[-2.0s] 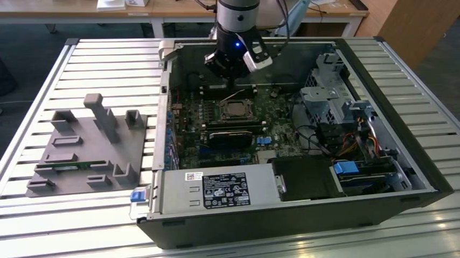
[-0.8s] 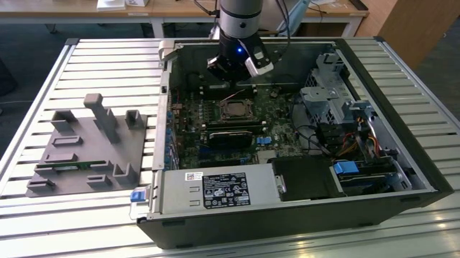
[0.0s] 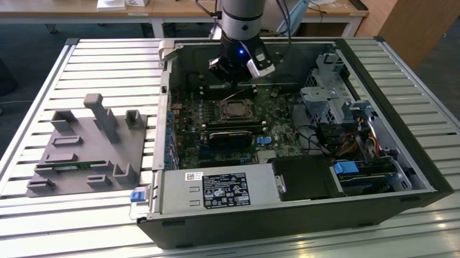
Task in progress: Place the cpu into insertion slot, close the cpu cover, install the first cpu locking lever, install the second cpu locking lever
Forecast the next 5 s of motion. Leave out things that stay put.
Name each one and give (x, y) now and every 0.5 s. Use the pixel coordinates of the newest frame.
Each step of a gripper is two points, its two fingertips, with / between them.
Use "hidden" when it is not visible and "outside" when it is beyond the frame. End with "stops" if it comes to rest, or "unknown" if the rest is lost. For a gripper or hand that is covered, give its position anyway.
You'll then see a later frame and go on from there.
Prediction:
gripper: (233, 93)/(232, 93) (233, 94)/(233, 94) (235, 94)/(234, 94) (236, 94)/(236, 94) (237, 94)/(237, 94) (238, 95)/(238, 95) (239, 96)/(239, 96) (239, 98)/(239, 98) stops

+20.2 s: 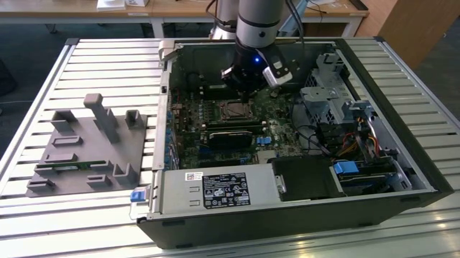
gripper: (244, 104)/(244, 104) (245, 107)/(245, 107) (246, 110)/(245, 110) (245, 109)/(245, 109) (246, 111)/(246, 111) (246, 114)/(246, 114) (243, 116)/(243, 116) (235, 117)/(235, 117) (233, 117)/(233, 117) (233, 119)/(232, 119) (229, 119)/(229, 119)

